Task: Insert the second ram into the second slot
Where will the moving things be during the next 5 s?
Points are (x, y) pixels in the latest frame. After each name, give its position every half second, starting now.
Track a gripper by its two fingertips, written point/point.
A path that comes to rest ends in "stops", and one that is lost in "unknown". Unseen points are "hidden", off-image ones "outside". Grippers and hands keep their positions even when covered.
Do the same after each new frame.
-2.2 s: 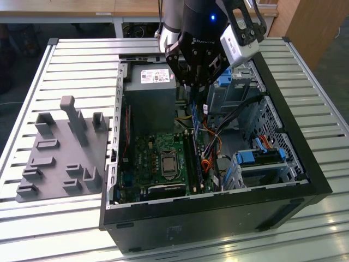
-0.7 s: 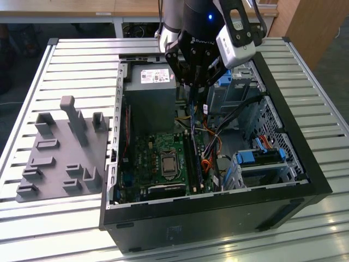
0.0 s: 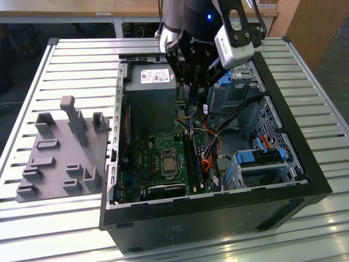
black robot gripper: (191, 100)/(196, 100) (190, 99)/(195, 100) (191, 100)/(195, 101) (191, 102)/(196, 102) (191, 102)/(196, 102) (191, 103)/(196, 103) (191, 104)/(196, 104) (191, 105)/(196, 105) stops

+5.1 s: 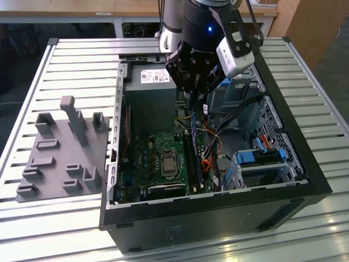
blue RAM stick: (193, 110) (193, 111) (193, 111) (193, 112) (193, 113) (193, 114) (193, 115) (193, 117) stops
black robot gripper: (190, 107)/(195, 107) (190, 107)/(195, 107) (190, 108)/(195, 108) (191, 109)/(195, 109) (191, 110)/(196, 110) (191, 111)/(196, 110) (191, 112)/(196, 112) (191, 114)/(196, 113) stops

